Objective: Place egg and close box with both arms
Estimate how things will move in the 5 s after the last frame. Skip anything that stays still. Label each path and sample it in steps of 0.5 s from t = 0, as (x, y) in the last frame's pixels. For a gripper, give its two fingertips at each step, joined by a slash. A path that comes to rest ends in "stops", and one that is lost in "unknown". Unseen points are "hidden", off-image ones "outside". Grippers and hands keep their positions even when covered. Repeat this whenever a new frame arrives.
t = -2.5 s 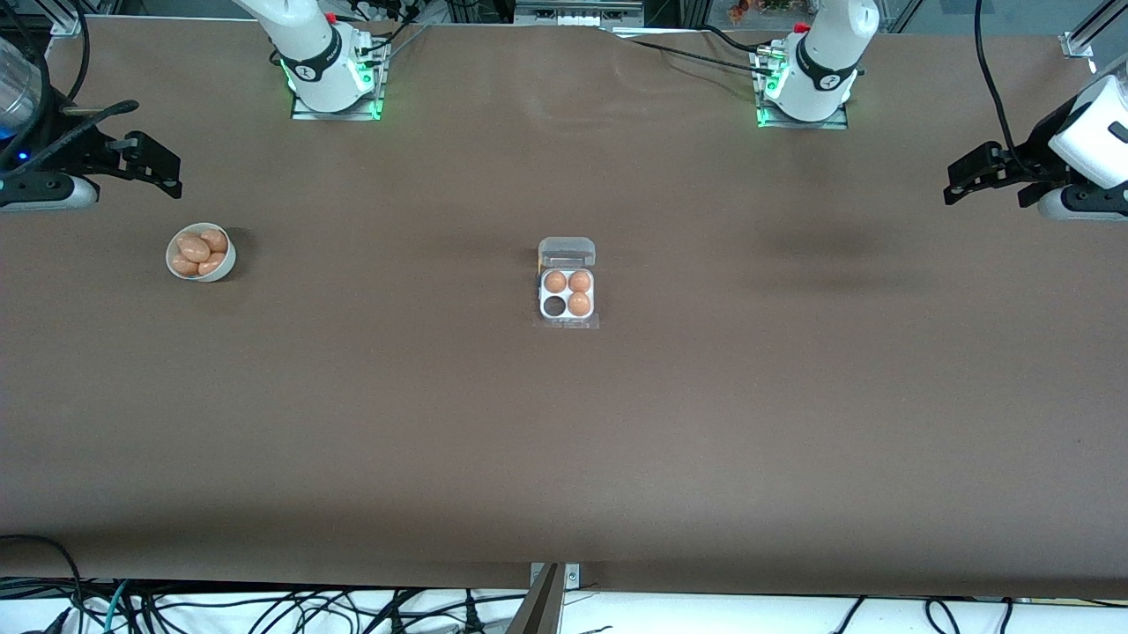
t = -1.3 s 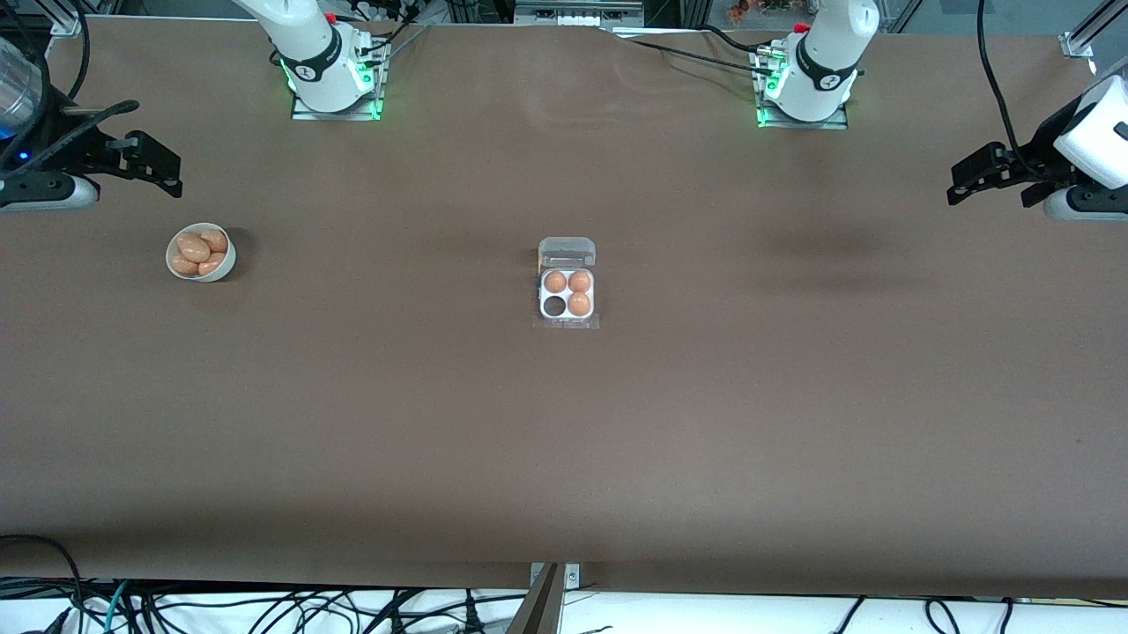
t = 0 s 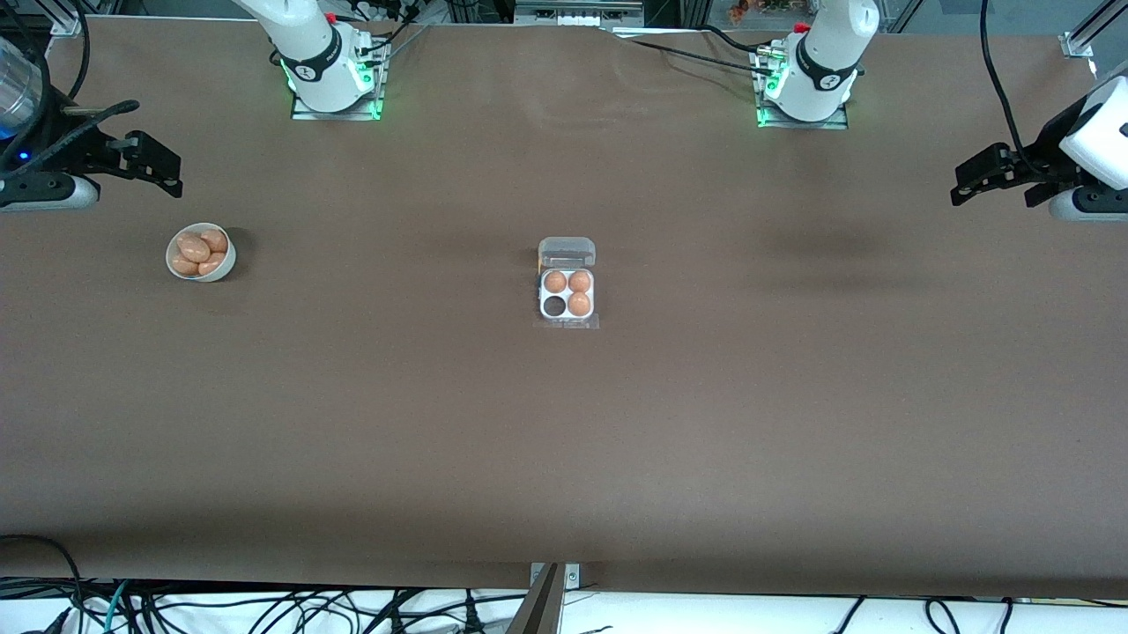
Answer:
robot's right gripper: (100, 194)/(175, 191) (107, 196)/(181, 192) (139, 221)/(205, 214) (135, 250)/(192, 235) (139, 255)/(187, 232) (157, 269)/(201, 244) (171, 270)/(212, 246) (179, 262)/(213, 242) stops

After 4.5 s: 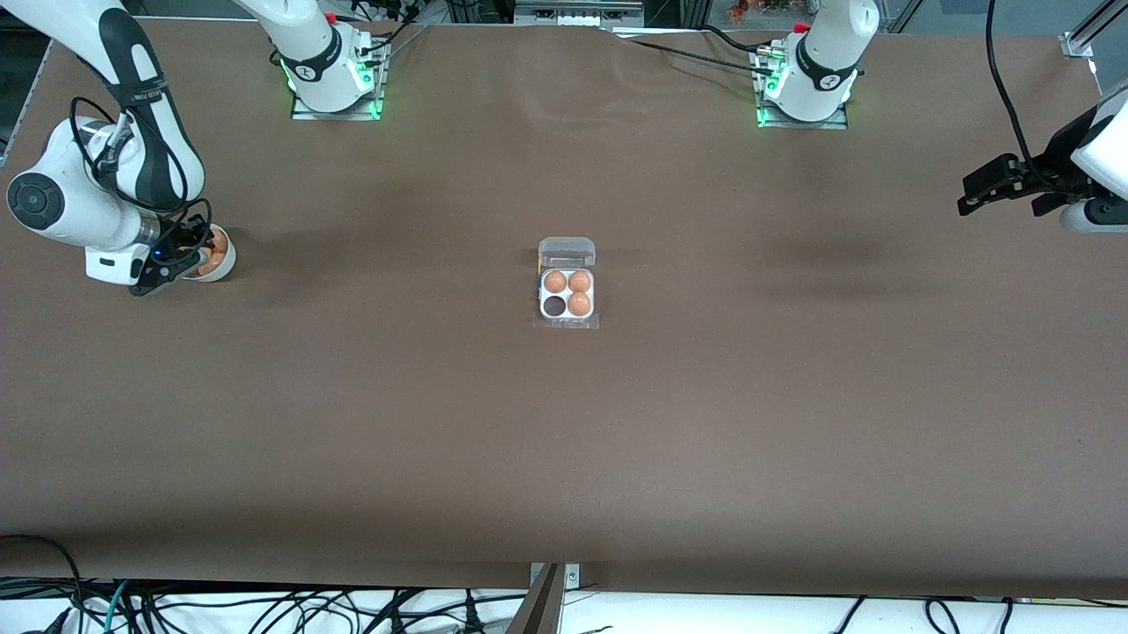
brown egg: (194, 248) (194, 250) (192, 257) (265, 281) (338, 306) (408, 327) (455, 324) (502, 321) (537, 315) (553, 304) (560, 298)
robot's right gripper: (190, 258)/(210, 246) (188, 259)/(208, 247) (178, 260)/(198, 248) (232, 293)/(252, 278) (325, 323)/(343, 308) (403, 335)/(419, 320) (459, 350)/(471, 330) (508, 333)/(513, 308) (544, 328)/(547, 302) (560, 315)/(561, 291) (567, 307)/(567, 284)

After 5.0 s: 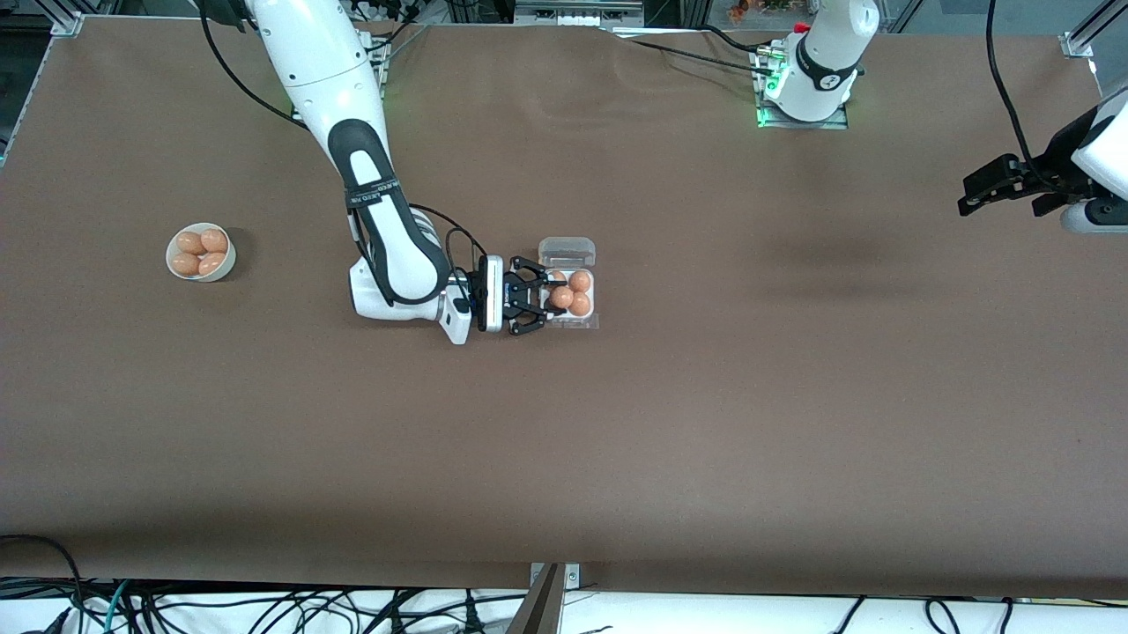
robot's left gripper: (964, 208)/(1034, 207) (964, 208)/(1034, 207) (964, 208)/(1033, 207) (957, 208)/(1026, 208) (901, 219)/(941, 222) (809, 210)/(819, 211) (707, 196)/(713, 195) (620, 198)/(622, 197) (585, 199)/(588, 199) (558, 200)/(559, 199) (560, 204)/(561, 204)
robot's right gripper: (567, 307)/(567, 284) (566, 310)/(567, 285) (562, 326)/(564, 278) (501, 350)/(505, 300) (357, 347)/(378, 299) (235, 291)/(284, 261) (204, 224)/(267, 228) (115, 201)/(182, 215) (94, 198)/(162, 208) (104, 202)/(173, 210) (109, 202)/(177, 210)

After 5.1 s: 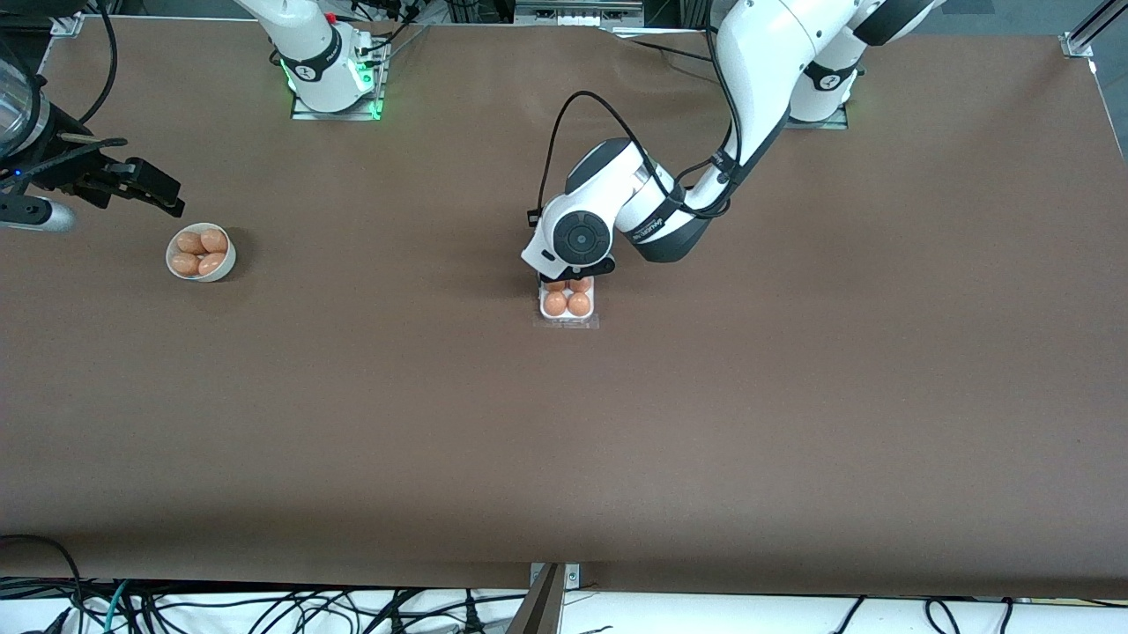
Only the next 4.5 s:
robot's left gripper: (561, 207)/(561, 207) (562, 217)/(562, 217) (564, 232)/(564, 232) (569, 250)/(569, 250) (577, 272)/(578, 272) (630, 317)/(648, 312) (738, 346)/(795, 322) (844, 341)/(913, 329) (952, 276)/(1033, 275) (970, 237)/(1043, 236)

